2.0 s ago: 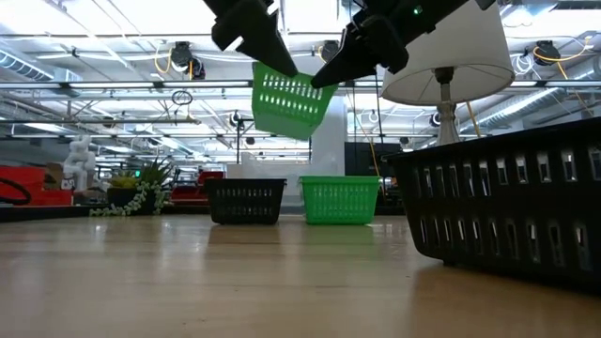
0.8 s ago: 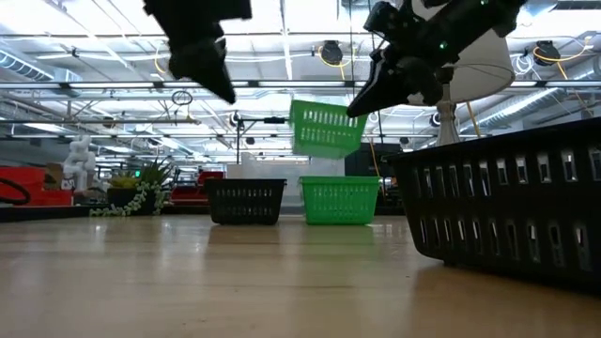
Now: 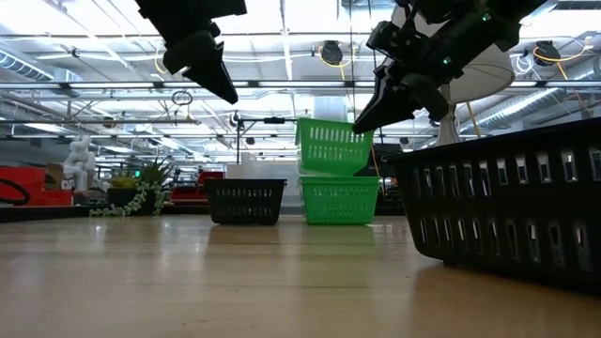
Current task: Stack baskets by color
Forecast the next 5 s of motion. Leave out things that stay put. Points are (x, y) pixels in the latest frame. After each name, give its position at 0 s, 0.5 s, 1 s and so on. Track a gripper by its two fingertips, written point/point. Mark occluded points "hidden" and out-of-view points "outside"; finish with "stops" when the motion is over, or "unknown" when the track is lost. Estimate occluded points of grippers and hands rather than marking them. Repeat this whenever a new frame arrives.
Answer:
green plastic basket: (335, 147) (335, 149) (338, 154) (339, 162) (337, 173) (337, 182) (338, 190) (338, 195) stops
robot's left gripper: (236, 99)/(237, 102) (238, 98)/(238, 101) (238, 98)/(238, 101) (240, 97)/(240, 101) (242, 95)/(243, 99) (249, 93)/(249, 96) (303, 40)/(303, 37) (361, 9)/outside outside outside outside
robot's right gripper: (355, 128)/(355, 128) (356, 130)/(355, 129) (360, 138)/(359, 138) (360, 145)/(360, 144) (356, 147)/(355, 145) (358, 148)/(356, 143) (385, 112)/(380, 109) (421, 91)/(415, 92) (434, 88)/(428, 90) (444, 68)/(436, 76) (453, 42)/(441, 55)

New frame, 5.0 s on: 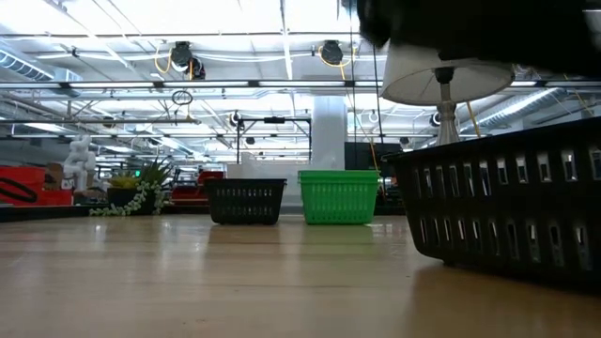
black plastic basket: (507, 205) (456, 204) (453, 204) (449, 204) (428, 208) (398, 189) (389, 181) (392, 194) (383, 187) (308, 81) (259, 14)
robot's left gripper: outside (390, 182)/(388, 192) (437, 50)/(440, 49) (544, 76)/outside (522, 170)/outside (490, 147)/(514, 138) (443, 113)/(481, 87) (449, 127)/(508, 102) (423, 187)/(435, 187) (292, 16)/(291, 15) outside
robot's right gripper: (453, 42)/(441, 55) (453, 43)/(441, 55) (453, 42)/(441, 54) (455, 46)/(443, 58) (455, 46)/(443, 58) (455, 46)/(443, 58) (454, 45)/(442, 57) (454, 45)/(442, 57) (454, 44)/(442, 56) (456, 48)/(444, 60) (447, 32)/(433, 41)

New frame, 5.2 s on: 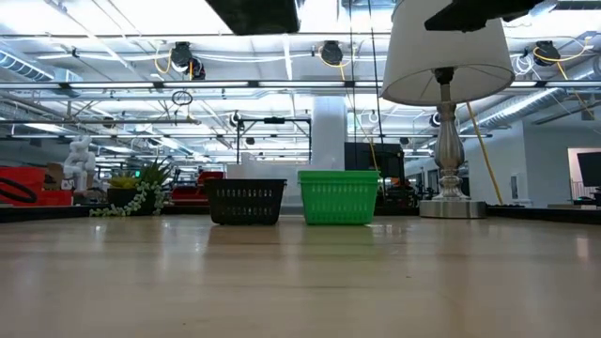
black plastic basket: (255, 9) (256, 12) (257, 24) (257, 53) (252, 109) (248, 137) (241, 156) (243, 159) (243, 164) (244, 176) (244, 187)
robot's left gripper: outside outside outside (255, 47)/(255, 48) (251, 101)/(251, 102) (250, 128)/(249, 129) (243, 148)/(242, 149) (242, 149)/(241, 150) (242, 149)/(241, 150) (242, 149)/(241, 150) (245, 156)/(245, 157)

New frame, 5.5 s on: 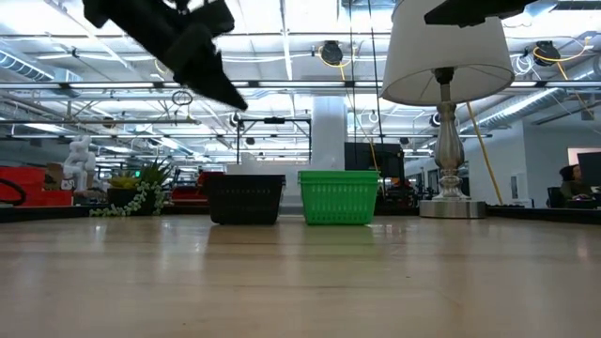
robot's left gripper: (247, 113)/(247, 112) (241, 76)/(241, 76) (204, 76)/(204, 76) (182, 106)/(181, 106) (177, 116)/(176, 115) (177, 116)/(176, 116) (175, 115)/(175, 115) (174, 117)/(173, 116) (171, 121)/(171, 121) (171, 121)/(171, 121) (171, 110)/(171, 110)
robot's right gripper: (433, 15)/(426, 19) (434, 10)/(433, 11) (440, 37)/(440, 37) (450, 84)/(450, 84) (480, 60)/(480, 60) (497, 62)/(497, 62) (504, 63)/(504, 63) (498, 54)/(498, 54) (481, 79)/(481, 79) (479, 80)/(479, 80) (479, 85)/(479, 85)

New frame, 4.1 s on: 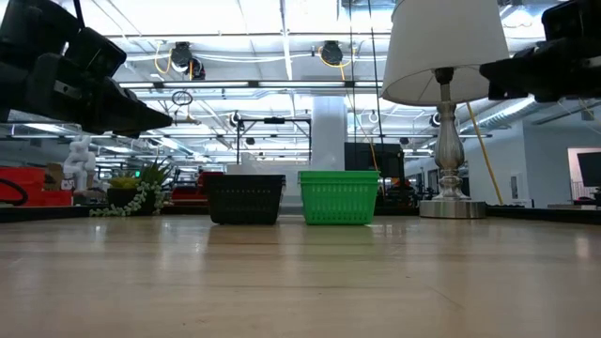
robot's left gripper: (171, 121)/(171, 121) (171, 121)/(171, 121) (171, 105)/(171, 104) (159, 92)/(159, 92) (142, 91)/(142, 91) (141, 82)/(141, 82) (141, 82)/(140, 82) (142, 79)/(141, 78) stops

